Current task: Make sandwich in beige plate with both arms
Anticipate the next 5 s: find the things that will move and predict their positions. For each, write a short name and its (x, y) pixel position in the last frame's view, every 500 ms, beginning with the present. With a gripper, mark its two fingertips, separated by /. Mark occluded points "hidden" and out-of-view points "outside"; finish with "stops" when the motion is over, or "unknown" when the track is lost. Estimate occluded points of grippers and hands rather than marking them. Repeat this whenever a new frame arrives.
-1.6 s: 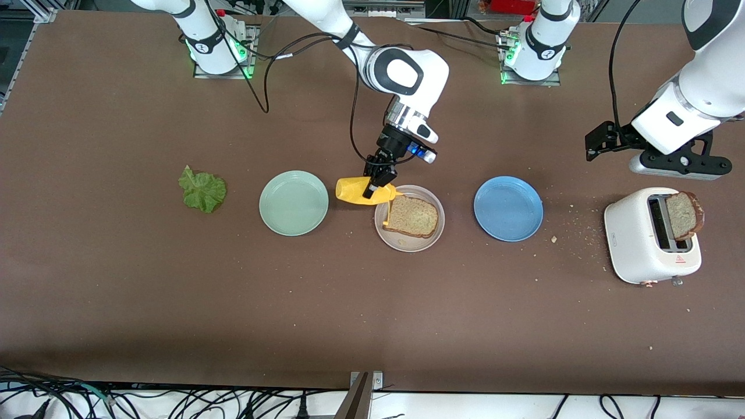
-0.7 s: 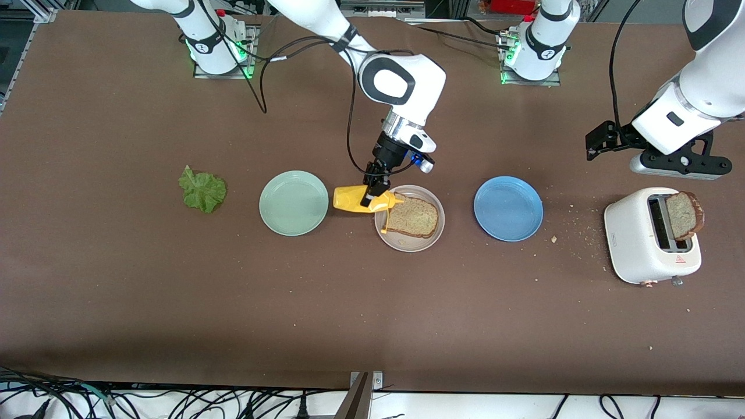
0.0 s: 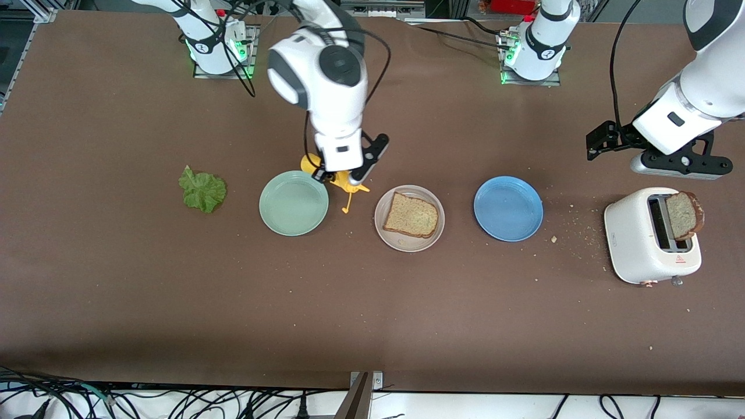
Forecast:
yellow mustard bottle: (333, 176) (296, 174) (259, 173) (234, 175) (230, 184) (230, 195) (234, 201) stops
robot's right gripper: (331, 179)/(332, 178) (289, 175)/(291, 173) (257, 170)/(257, 168) (243, 174)/(243, 172) (239, 182)/(239, 180) (236, 197)/(235, 195) (241, 201)/(240, 199) (245, 203)/(243, 197) (230, 220)/(223, 192) (192, 222)/(184, 189) (117, 209)/(128, 174)

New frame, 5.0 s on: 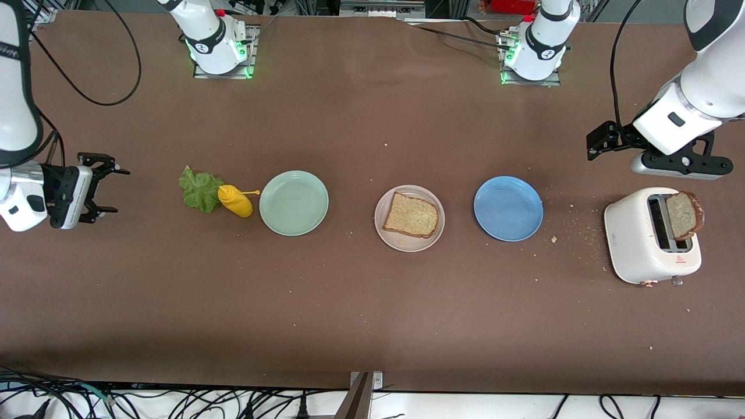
green lettuce leaf: (201, 190) (201, 190) (201, 190) (201, 190) (201, 190) (201, 191) (201, 191) (200, 192) (197, 194) (189, 194) (173, 186)
robot's left gripper: (591, 155)/(637, 160) (596, 157)/(642, 160) (606, 162)/(651, 164) stops
robot's right gripper: (116, 208)/(127, 174) (114, 198)/(141, 176) (132, 193)/(166, 190) (158, 190)/(189, 193) (171, 185)/(200, 188) (183, 190)/(211, 193) (191, 193)/(210, 196) (197, 195)/(204, 196) (197, 197)/(200, 197) (189, 197)/(192, 197) (167, 187)/(170, 187)

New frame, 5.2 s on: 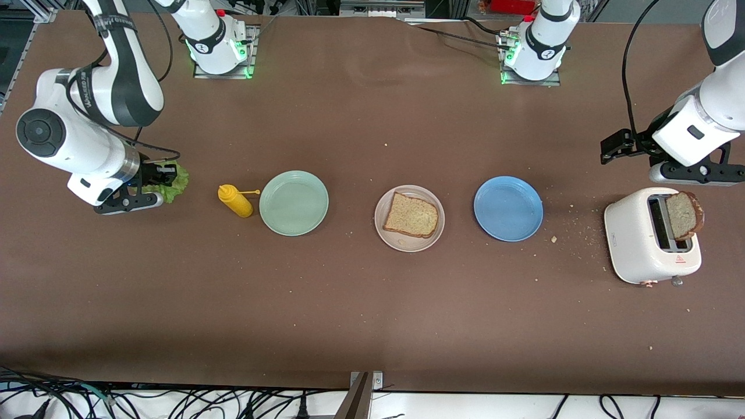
green lettuce leaf: (168, 182) (209, 168) (291, 157) (349, 168) (383, 175) (405, 184) (402, 199) (401, 211) stops
robot's right gripper: (165, 183)/(168, 183) (204, 170)/(207, 169) (284, 157)/(288, 156) (349, 171)/(352, 170) (389, 180)/(391, 179) (408, 186)/(410, 185) (406, 200)/(409, 199) (404, 214)/(406, 213) (400, 218)/(414, 210) (394, 222)/(421, 206) (380, 222)/(408, 206)

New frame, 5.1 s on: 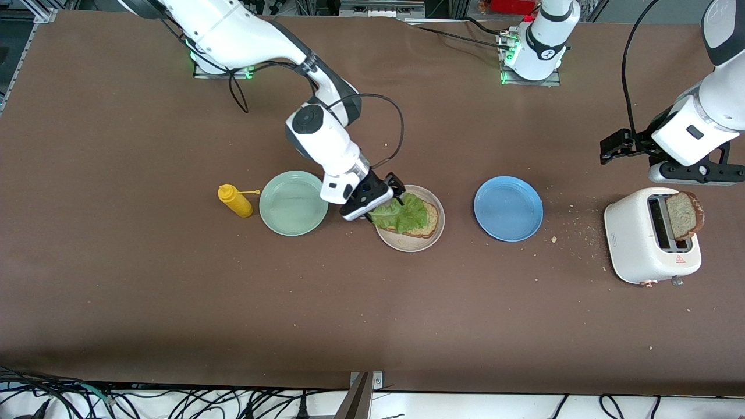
robot's left gripper: (603, 159)/(649, 162) (603, 159)/(649, 162) (603, 159)/(649, 162) (604, 159)/(649, 162) (604, 159)/(649, 162) (605, 159)/(650, 162) (646, 179)/(689, 181) (672, 208)/(712, 208) (677, 213)/(710, 212) (680, 217)/(704, 215) (687, 214)/(691, 213)
robot's right gripper: (370, 220)/(399, 204) (317, 193)/(350, 180) (247, 164)/(285, 157) (190, 153)/(231, 149) (148, 151)/(191, 149) (113, 146)/(156, 147) (78, 130)/(124, 134) (67, 125)/(114, 130) (65, 124)/(112, 129) (65, 126)/(112, 130) (70, 132)/(117, 136)

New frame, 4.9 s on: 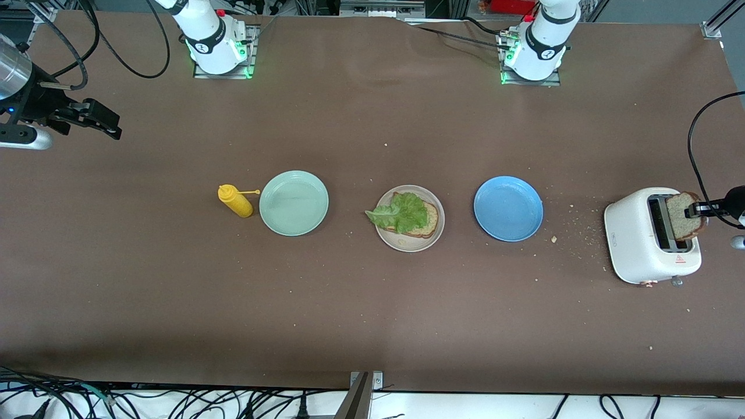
slice of brown bread: (684, 216) (688, 218) (688, 209) (619, 201) (550, 192) (486, 185) (436, 185) (413, 197) (411, 208) (415, 213) (418, 218)
robot's left gripper: (687, 213)/(691, 213) (694, 213)/(697, 213) (713, 200)/(717, 200) (661, 198)/(665, 199) (564, 181)/(566, 183) (489, 179)/(491, 180) (432, 184)/(434, 185) (425, 198)/(426, 199) (423, 208)/(424, 210) (427, 207)/(434, 220) (440, 208)/(455, 225)

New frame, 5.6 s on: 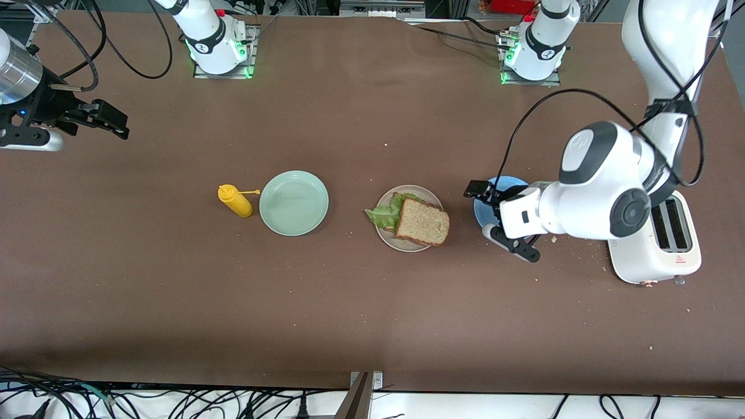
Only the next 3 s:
robot's left gripper: (468, 192)/(496, 210) (517, 181)/(555, 200) (562, 169)/(605, 185) (575, 160)/(620, 173) (594, 146)/(640, 152) stops

